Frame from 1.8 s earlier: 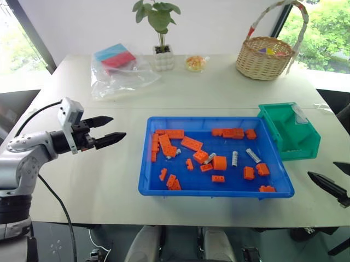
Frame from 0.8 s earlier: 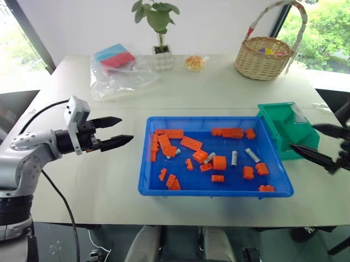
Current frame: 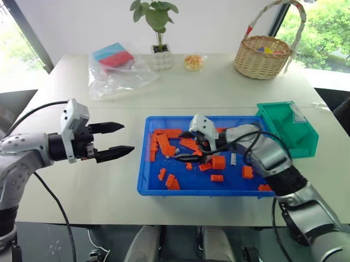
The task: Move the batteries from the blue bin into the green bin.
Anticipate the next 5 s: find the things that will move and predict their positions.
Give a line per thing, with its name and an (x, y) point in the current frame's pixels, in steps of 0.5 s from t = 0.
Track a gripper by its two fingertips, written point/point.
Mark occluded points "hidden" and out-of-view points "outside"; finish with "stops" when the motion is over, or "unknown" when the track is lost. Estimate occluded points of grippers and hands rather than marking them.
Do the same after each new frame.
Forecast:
grey battery: (172, 153) (169, 153) (169, 153) (169, 153) (169, 153) (169, 153) (170, 153) (171, 154) (171, 154) (169, 155) (239, 122)
square orange brick: (170, 151) (166, 151) (166, 151) (166, 151) (166, 151) (166, 143) (171, 134) (176, 132) stops
left black gripper: (125, 126)/(135, 147) (124, 125)/(135, 146) (126, 133)/(132, 158) (127, 134)/(134, 158) (129, 133)/(135, 158) (132, 132)/(137, 157) (133, 130)/(139, 155) (134, 127)/(141, 152) (136, 129)/(142, 154) (138, 131)/(143, 156) (142, 132)/(146, 158)
right black gripper: (178, 136)/(173, 157) (172, 137)/(164, 159) (167, 142)/(166, 150) (167, 141)/(163, 157) (166, 143)/(162, 159) (165, 138)/(163, 148) (171, 128)/(166, 138) (174, 129)/(172, 147) (168, 142)/(170, 163) (166, 151)/(167, 160) (237, 121)/(236, 126)

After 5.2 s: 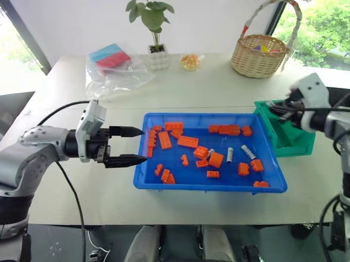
grey battery: (275, 106) (284, 146) hidden hidden hidden hidden hidden hidden hidden hidden hidden
square orange brick: (201, 152) (201, 152) (201, 152) (201, 152) (201, 152) (201, 152) (201, 152) (200, 151) (194, 128) (194, 133) (194, 133)
left black gripper: (144, 133)/(148, 159) (147, 129)/(150, 154) (147, 127)/(150, 152) (147, 127)/(150, 152) (147, 126)/(151, 152) (147, 126)/(151, 151) (146, 126)/(151, 150) (147, 123)/(153, 148) stops
right black gripper: (272, 105)/(270, 109) (288, 108)/(273, 118) (221, 122)/(209, 136) (213, 126)/(199, 140) (206, 126)/(194, 137) (201, 127)/(191, 136) (203, 140)/(189, 154) (202, 145)/(194, 154) (195, 123)/(189, 132) (198, 112)/(192, 132) (196, 132)/(202, 155)

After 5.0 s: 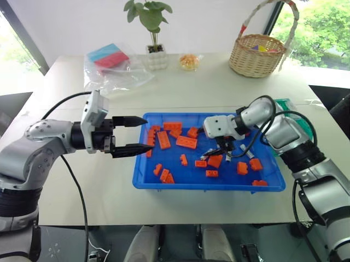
grey battery: (207, 154) (207, 154) (217, 146) (278, 118) (285, 124) (282, 129) hidden (285, 130) (287, 130) (284, 129) (283, 129)
grey battery: (229, 154) (229, 154) (229, 154) (231, 155) (230, 154) (229, 154) (231, 155) (231, 155) (214, 153) (200, 152) (197, 151)
rounded orange block: (215, 160) (227, 165) (227, 165) (230, 166) (229, 165) (228, 165) (230, 165) (230, 165) (231, 166) (229, 165) (229, 165)
left black gripper: (148, 122)/(154, 146) (146, 118)/(153, 144) (147, 118)/(154, 143) (149, 119)/(155, 145) (153, 118)/(158, 144) (154, 118)/(159, 143) (155, 118)/(160, 143) (155, 119)/(161, 144) (155, 118)/(161, 144) (155, 117)/(161, 143) (151, 117)/(157, 142)
right black gripper: (196, 132)/(202, 155) (197, 140)/(206, 163) (213, 143)/(213, 149) (276, 115)/(273, 120) (299, 107)/(282, 118) (277, 98)/(256, 116) (249, 127)/(231, 143) (239, 131)/(226, 150) (238, 132)/(229, 152) (219, 126)/(202, 147) (203, 131)/(192, 154)

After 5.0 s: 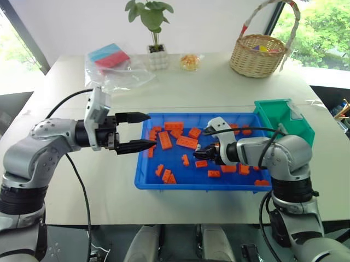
grey battery: (197, 151) (198, 149) (224, 133) (269, 125) (285, 143) hidden hidden hidden (290, 145) stops
grey battery: hidden hidden (249, 152) (249, 151) (247, 151) (252, 153) (253, 142) (253, 129) (254, 115) (270, 125) (279, 132)
left black gripper: (151, 117)/(157, 142) (150, 115)/(157, 140) (153, 114)/(160, 138) (154, 113)/(161, 137) (156, 112)/(162, 136) (157, 112)/(163, 137) (158, 111)/(164, 136) (157, 111)/(164, 135) stops
right black gripper: (203, 131)/(192, 154) (201, 143)/(195, 150) (227, 129)/(219, 134) (274, 107)/(263, 113) (298, 99)/(280, 109) (265, 132)/(250, 147) (259, 128)/(246, 139) (256, 119)/(246, 127) (253, 111)/(247, 114) (281, 102)/(266, 114) (297, 106)/(280, 112)

